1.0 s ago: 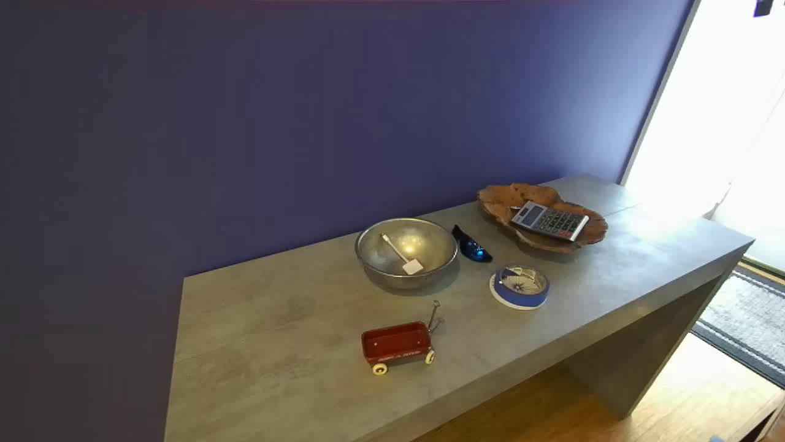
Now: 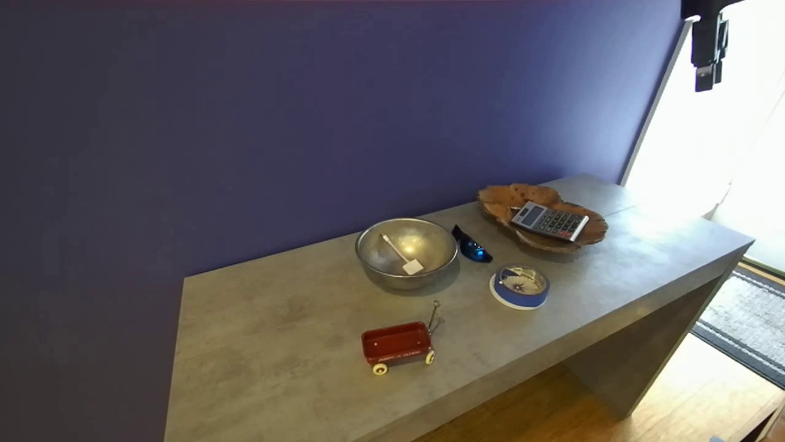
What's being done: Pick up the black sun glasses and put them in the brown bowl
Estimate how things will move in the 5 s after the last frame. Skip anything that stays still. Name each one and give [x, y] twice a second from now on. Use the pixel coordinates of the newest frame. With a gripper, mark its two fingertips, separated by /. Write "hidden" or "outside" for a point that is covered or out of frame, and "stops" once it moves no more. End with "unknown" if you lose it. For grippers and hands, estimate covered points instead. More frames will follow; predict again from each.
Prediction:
black sunglasses with blue lenses: [471, 246] [471, 246] [471, 246] [471, 246] [471, 246] [471, 246] [471, 246] [471, 246] [468, 243] [475, 222] [496, 211]
gripper: [715, 82]/[704, 89] [694, 102]/[687, 109] [614, 143]/[592, 137] [545, 182]/[518, 177] [536, 195]/[510, 190] [501, 224]/[476, 219] [490, 232]/[468, 228] [474, 242]/[460, 240] [467, 246]/[463, 246] [464, 226]/[462, 226] [506, 188]/[504, 188]

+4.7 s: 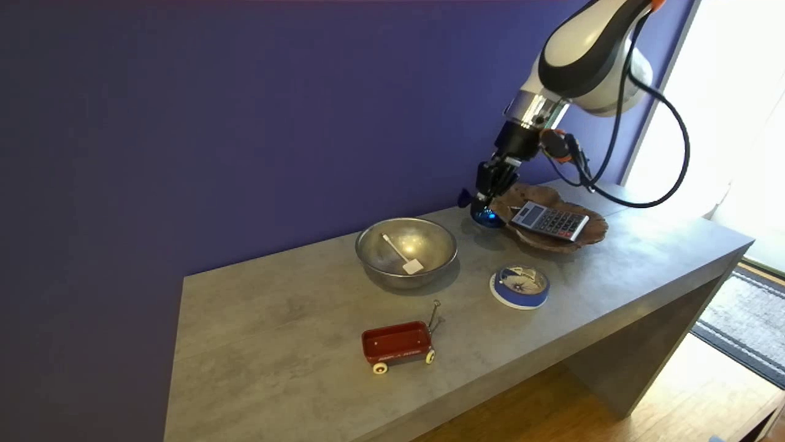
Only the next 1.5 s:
black sunglasses with blue lenses: [480, 210] [509, 212] [539, 214] [559, 215]
gripper: [480, 211]/[478, 211] [528, 179]/[526, 179] [557, 198]/[554, 198] [553, 219]/[551, 219]

